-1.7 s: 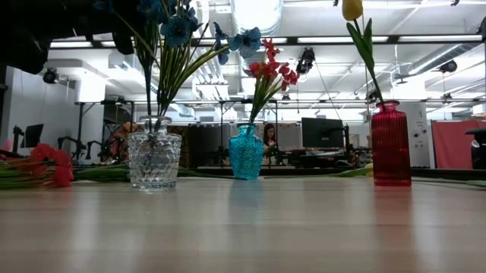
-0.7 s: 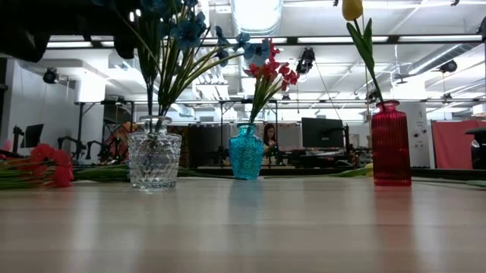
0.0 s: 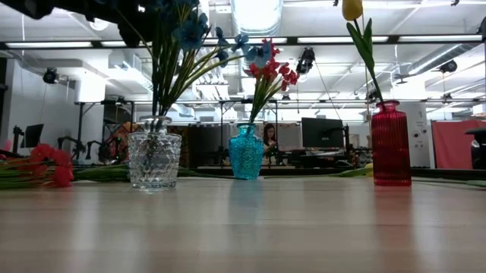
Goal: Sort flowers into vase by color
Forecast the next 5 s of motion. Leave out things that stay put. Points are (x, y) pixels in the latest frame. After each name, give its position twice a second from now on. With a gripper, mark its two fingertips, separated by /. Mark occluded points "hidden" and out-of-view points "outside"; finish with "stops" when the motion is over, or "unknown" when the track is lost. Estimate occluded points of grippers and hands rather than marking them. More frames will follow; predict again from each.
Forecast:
blue flower bunch: (156, 49) (160, 51) (163, 54) stops
robot's left gripper: (186, 31)/(192, 19) (176, 41)/(179, 34) (165, 39)/(165, 35) (159, 10)/outside outside outside outside outside stops
robot's right gripper: outside outside outside outside outside (447, 15)/(452, 41) outside outside outside outside outside

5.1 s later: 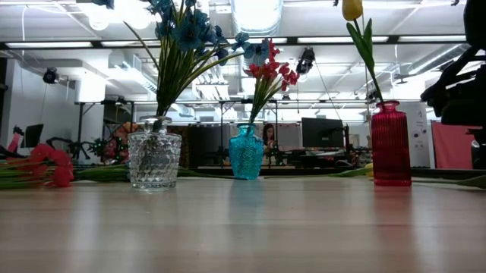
yellow tulip: (465, 181) hidden hidden (418, 30) (316, 16) (255, 8) hidden hidden hidden hidden hidden

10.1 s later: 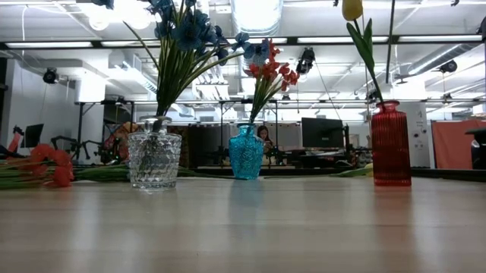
yellow tulip: (390, 36) (391, 42) (390, 43) (392, 46) (394, 47) (396, 49) (397, 60) (393, 62) (398, 69) stops
robot's left gripper: outside outside outside outside outside outside outside outside outside (59, 28)/(58, 12) outside
robot's right gripper: outside (381, 1)/(382, 2) (380, 8)/(381, 9) (380, 9)/(383, 11) (382, 9)/(388, 14) (387, 9)/(396, 19) (396, 8)/(408, 24) outside outside outside outside

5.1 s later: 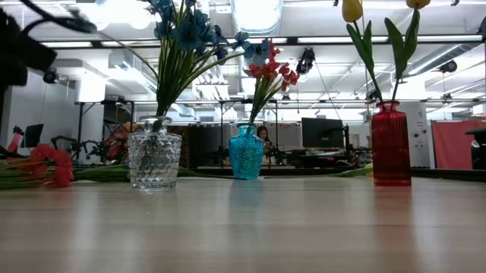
red flower bunch: (34, 168) (34, 168) (35, 168) (34, 167) (46, 114) (53, 53) (84, 5) hidden hidden hidden hidden

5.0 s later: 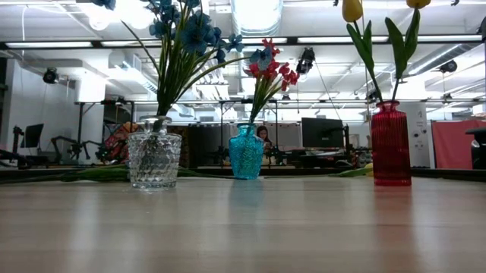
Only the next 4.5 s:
red flower bunch: hidden (202, 11) (211, 13) (219, 15) (226, 18) (233, 20) (240, 21) (243, 24) (244, 31) (243, 38)
robot's right gripper: outside outside outside outside outside outside outside outside (235, 23)/(236, 23) (235, 33)/(235, 34)

